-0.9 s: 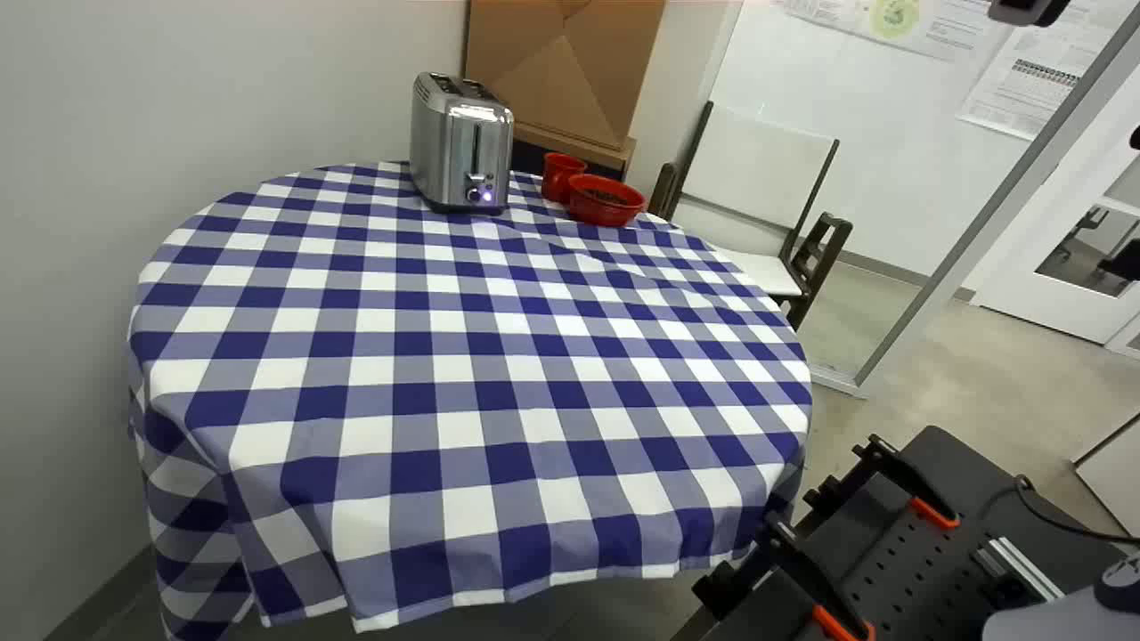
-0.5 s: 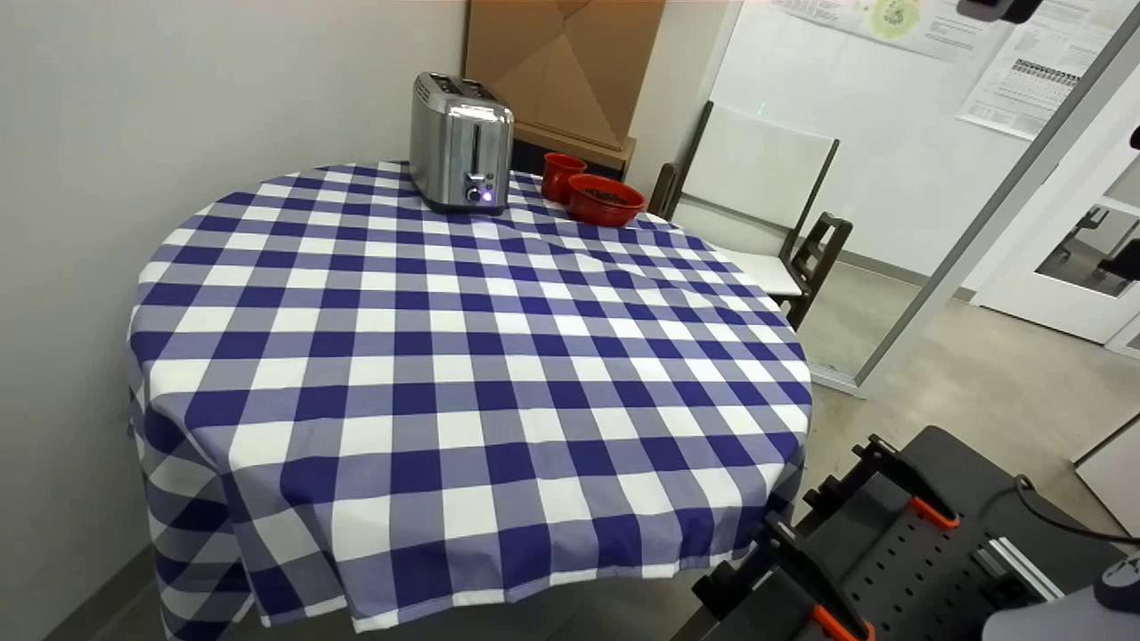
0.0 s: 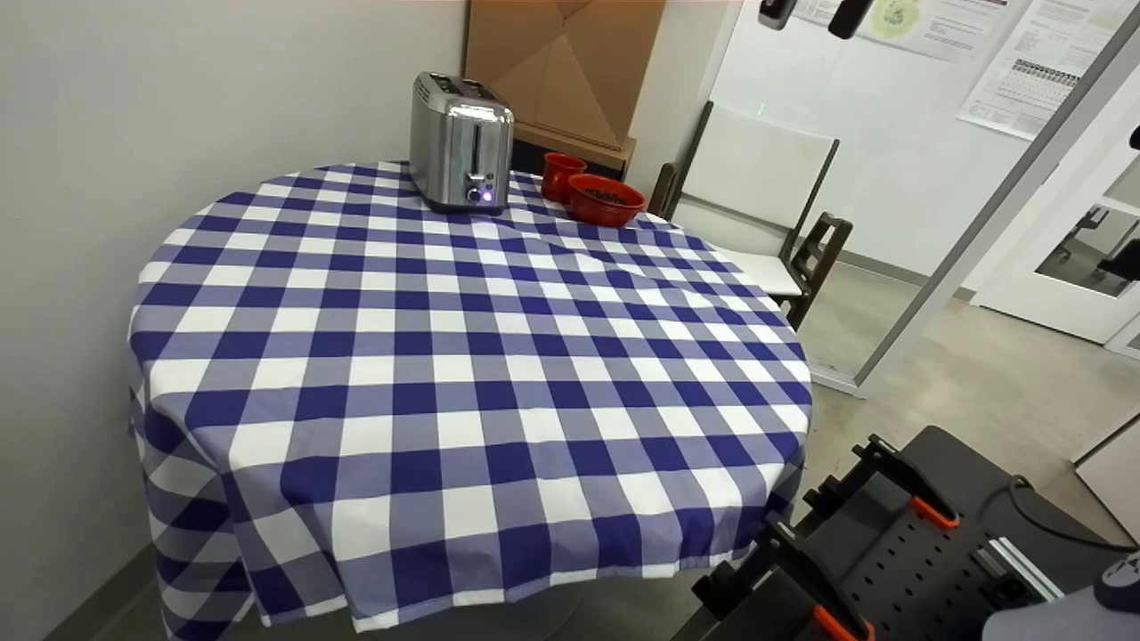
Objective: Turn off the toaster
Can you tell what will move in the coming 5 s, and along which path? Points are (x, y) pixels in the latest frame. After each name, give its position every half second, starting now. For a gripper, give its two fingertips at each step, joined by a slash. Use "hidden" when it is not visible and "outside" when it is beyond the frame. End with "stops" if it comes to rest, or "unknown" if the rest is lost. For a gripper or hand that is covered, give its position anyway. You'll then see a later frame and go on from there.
gripper: (833, 33)/(768, 27) (725, 61)/(659, 68) (617, 89)/(555, 89) (572, 116)/(515, 117) (558, 141)/(505, 146) (553, 165)/(503, 172) (553, 173)/(504, 182) (542, 179)/(493, 188) (546, 191)/(500, 201) stops

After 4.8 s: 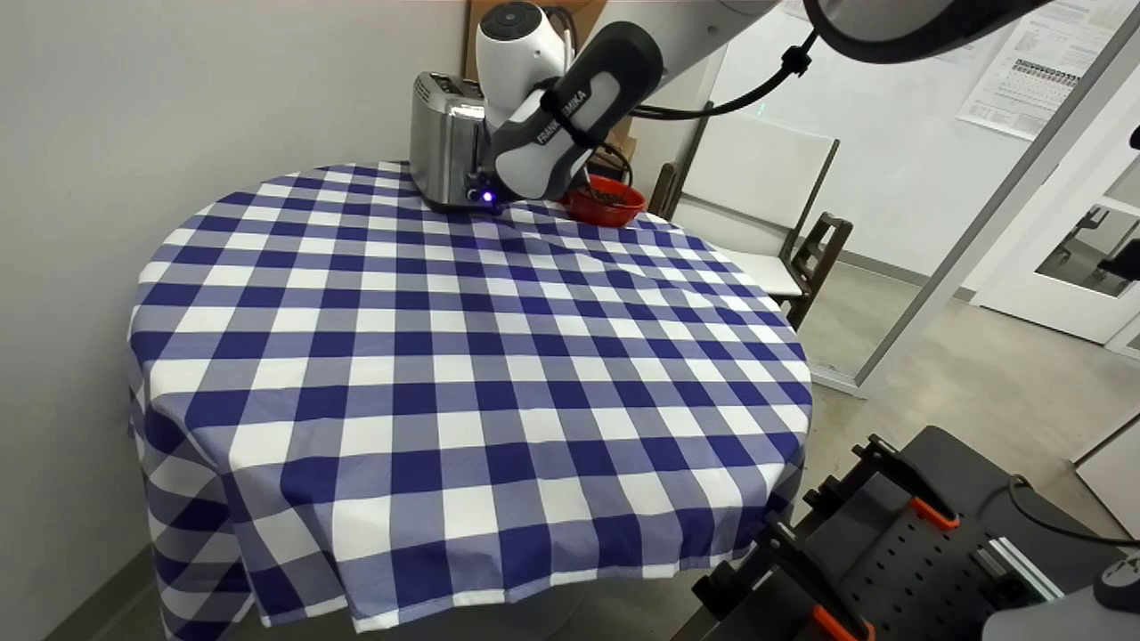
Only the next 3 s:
black toaster lever: (476, 176) hidden hidden hidden hidden (479, 139) (479, 139)
gripper: (546, 194)/(499, 204) (544, 190)/(497, 200) (538, 193)/(492, 202) (537, 191)/(490, 200) (543, 199)/(496, 209) (542, 188)/(490, 198) (584, 168)/(525, 174)

